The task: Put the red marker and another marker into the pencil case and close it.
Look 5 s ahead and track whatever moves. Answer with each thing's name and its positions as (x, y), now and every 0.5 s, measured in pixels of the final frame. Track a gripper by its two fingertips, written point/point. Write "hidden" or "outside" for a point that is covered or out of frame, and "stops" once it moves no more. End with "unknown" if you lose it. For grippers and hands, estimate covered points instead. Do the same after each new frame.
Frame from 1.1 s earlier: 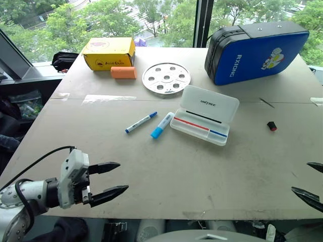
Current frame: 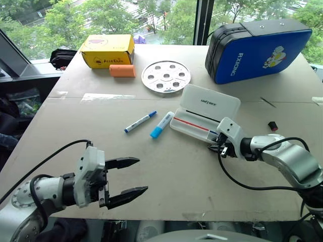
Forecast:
translucent white pencil case: (204, 115) (212, 120) (206, 125) (202, 126) (201, 127) (201, 127) (201, 126) (198, 126) (198, 126) (202, 127) (201, 127)
thin white marker with dark blue cap: (141, 122) (139, 123) (140, 122) (142, 122) (144, 121) (143, 123) (154, 127) (176, 132) (196, 135) (199, 132) (197, 132)
thick highlighter with light blue cap: (162, 126) (161, 126) (162, 125) (163, 125) (165, 125) (165, 125) (164, 125) (162, 125) (162, 125) (166, 123) (169, 126)
left gripper: (140, 160)/(148, 187) (139, 159)/(149, 186) (135, 147)/(147, 169) (129, 133)/(144, 148) (130, 120)/(143, 128) (137, 123)/(142, 126) (145, 129)/(150, 134) (168, 129)/(173, 137) (180, 128)/(186, 139) (154, 126)/(164, 131) (162, 127)/(168, 132)
right gripper: (211, 140)/(207, 147) (224, 146)/(222, 150) (225, 141)/(223, 154) (225, 133)/(222, 156) (231, 126)/(221, 154) (240, 136)/(228, 162) (249, 142)/(237, 167) (257, 145)/(244, 170) (261, 145)/(248, 171) (253, 139)/(241, 165) (256, 143)/(245, 168)

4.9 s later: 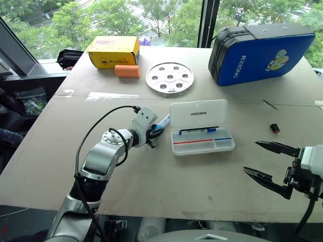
translucent white pencil case: (201, 127) (200, 127) (199, 127) (200, 126) (200, 126) (201, 126) (200, 126) (198, 126) (198, 126) (198, 126) (194, 126)
thick highlighter with light blue cap: (164, 123) (187, 136) (197, 144) (194, 146) (193, 146) (195, 146) (194, 146) (193, 146) (193, 146) (192, 146) (189, 147)
small black and red eraser: (275, 129) (274, 128) (273, 127) (274, 128) (274, 127) (274, 127) (267, 130) (226, 139) (218, 144) (218, 145) (215, 145)
left gripper: (158, 125)/(165, 129) (177, 134)/(181, 142) (188, 139)/(192, 151) (189, 140)/(193, 156) (182, 142)/(187, 160) (177, 147)/(183, 170) (169, 147)/(175, 170) (158, 145)/(162, 166) (155, 147)/(160, 169) (154, 146)/(161, 168) (143, 153)/(149, 175)
right gripper: (255, 142)/(243, 167) (261, 145)/(250, 172) (265, 149)/(254, 177) (267, 151)/(256, 178) (270, 138)/(262, 155) (269, 125)/(267, 131) (261, 127)/(261, 131) (221, 135)/(220, 142) (213, 138)/(214, 147) (229, 109)/(229, 112) (211, 89)/(210, 91)

